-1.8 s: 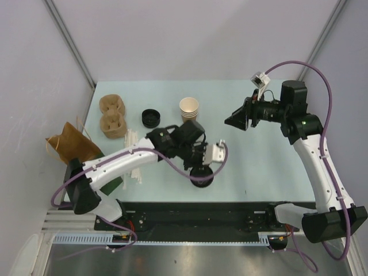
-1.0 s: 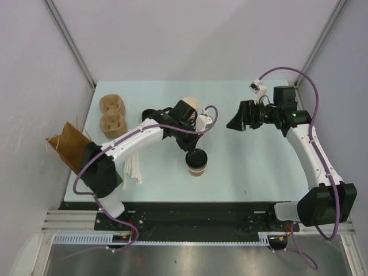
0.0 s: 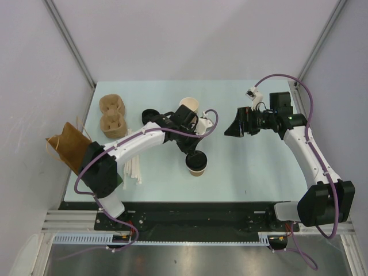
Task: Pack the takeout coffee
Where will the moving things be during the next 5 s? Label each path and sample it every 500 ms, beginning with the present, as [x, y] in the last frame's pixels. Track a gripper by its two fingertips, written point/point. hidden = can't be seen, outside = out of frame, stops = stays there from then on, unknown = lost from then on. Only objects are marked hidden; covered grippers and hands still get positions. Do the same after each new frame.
robot's left gripper: [194, 153]/[194, 153] [194, 154]/[194, 154] [193, 153]/[195, 157] [192, 149]/[196, 156] [193, 161]/[194, 162] [199, 163]/[199, 163] stops
robot's right gripper: [225, 133]/[237, 130] [224, 133]/[235, 130] [224, 133]/[235, 130] [224, 133]/[234, 130] [208, 147]/[209, 147] [198, 161]/[199, 161] [199, 169]/[200, 169] [201, 167]/[201, 168] [201, 166]/[201, 167] [200, 165]/[200, 166] [198, 160]/[199, 161]

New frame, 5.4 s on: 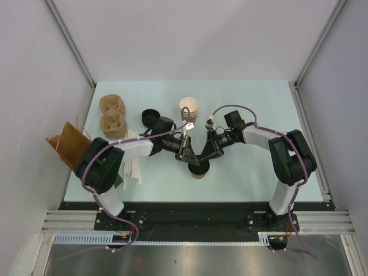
black cup lid: [199, 164] [199, 164] [199, 164] [199, 164] [199, 164] [199, 164] [198, 164] [196, 165] [205, 153] [236, 141] [244, 150]
brown paper cup: [198, 168] [198, 168] [198, 168] [198, 168] [198, 168] [198, 168] [198, 167] [196, 168] [205, 157] [235, 146] [243, 155]
robot's left gripper: [199, 164]/[199, 164] [200, 164]/[200, 164] [200, 155]/[202, 156] [172, 111]/[178, 118] [165, 111]/[169, 119] stops
robot's right gripper: [199, 159]/[200, 160] [201, 160]/[202, 161] [199, 144]/[200, 144] [196, 145]/[201, 140] [194, 158]/[195, 151] [195, 159]/[195, 153] [195, 157]/[195, 154] [195, 156]/[195, 156] [205, 145]/[205, 145] [247, 130]/[247, 130] [246, 143]/[246, 143]

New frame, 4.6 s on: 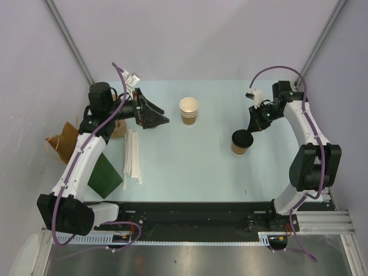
black cup lid: [242, 139] [245, 152] [255, 160] [257, 165] stops
brown paper cup: [241, 144] [243, 157] [254, 165] [256, 169] stops
robot's left gripper: [164, 112]/[169, 119] [163, 113]/[168, 120] [163, 114]/[168, 121] [158, 112]/[166, 120] [136, 82]/[153, 87] [127, 94]/[137, 96] [120, 103]/[126, 104] [115, 105]/[119, 105] [116, 106]/[120, 107] [117, 111]/[121, 112] [116, 112]/[116, 112]
robot's right gripper: [247, 131]/[247, 131] [249, 144]/[249, 144] [262, 153]/[262, 153] [260, 156]/[265, 155] [248, 149]/[263, 141] [237, 136]/[252, 129] [226, 138]/[240, 131] stops

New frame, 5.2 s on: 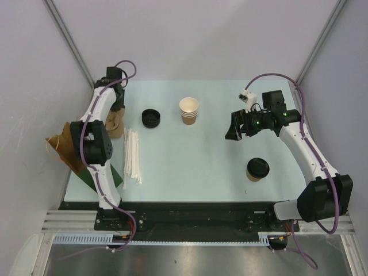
brown pulp cup carrier: [110, 112] [111, 106] [117, 97] [145, 109] [157, 129] [154, 135] [154, 138] [154, 139] [153, 138] stops
brown pulp cup carrier: [111, 114] [112, 107] [118, 98] [147, 110] [159, 129] [156, 135] [156, 138] [156, 139] [155, 138] [156, 138] [161, 133]
robot's left gripper: [115, 111]/[115, 111] [112, 106]/[112, 106] [125, 90]/[125, 90] [153, 110]/[153, 110] [158, 133]/[158, 133] [154, 134]/[154, 134] [155, 136]/[155, 136] stops
robot's right gripper: [226, 137]/[239, 131] [226, 137]/[239, 131] [223, 132]/[232, 125] [192, 137]/[196, 131] [173, 147]/[176, 143] [161, 150]/[163, 149] [158, 153]/[159, 152] [159, 152]/[160, 151] [157, 151]/[158, 151] [163, 146]/[166, 145] [165, 145]/[165, 145]

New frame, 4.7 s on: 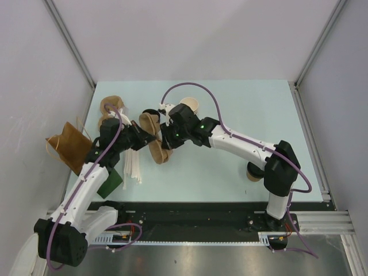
brown pulp cup carrier: [152, 138] [151, 136] [138, 112] [119, 103] [112, 108] [111, 111] [111, 113] stops
brown pulp cup carrier: [156, 138] [164, 130] [164, 130] [163, 132] [163, 131] [165, 130] [167, 123] [169, 116] [172, 108] [202, 113] [233, 118]
robot's left gripper: [156, 137]/[156, 137] [153, 136]/[153, 136] [141, 115]/[141, 115] [127, 95]/[127, 95] [112, 101]/[112, 101] [112, 106]/[112, 106] [112, 110]/[112, 110] [106, 111]/[117, 112] [106, 105]/[115, 106] [108, 92]/[124, 95] [109, 66]/[132, 76]
robot's right gripper: [163, 146]/[166, 145] [170, 140]/[170, 140] [174, 139]/[174, 139] [173, 140]/[173, 140] [175, 140]/[175, 140] [176, 139]/[176, 139] [176, 137]/[176, 137] [176, 133]/[176, 133] [184, 119]/[184, 119] [203, 104]/[203, 104] [255, 98]/[255, 98]

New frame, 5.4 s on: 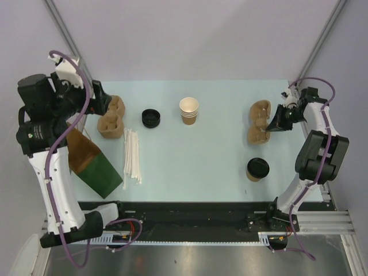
brown pulp cup carrier: [259, 122] [261, 131] stops
green paper bag: [86, 160] [86, 160] [86, 160] [86, 160] [86, 160] [82, 155] [82, 149] [113, 147] [152, 151] [173, 150] [189, 144]
robot's left gripper: [86, 91]/[110, 96] [62, 120]/[85, 112] [56, 145]/[73, 130] [40, 134]/[63, 120] [38, 149]/[59, 134] [59, 153]/[61, 152] [57, 115]/[57, 115] [96, 97]/[96, 97] [156, 115]/[156, 115] [183, 104]/[183, 104] [188, 125]/[188, 125]
robot's right gripper: [267, 130]/[267, 130] [264, 137]/[270, 139] [266, 125]/[281, 129] [265, 116]/[280, 119] [261, 115]/[276, 118] [261, 111]/[275, 114] [261, 106]/[273, 107] [260, 101]/[270, 100] [251, 108]/[264, 106] [228, 116]/[236, 117] [218, 113]/[226, 116]

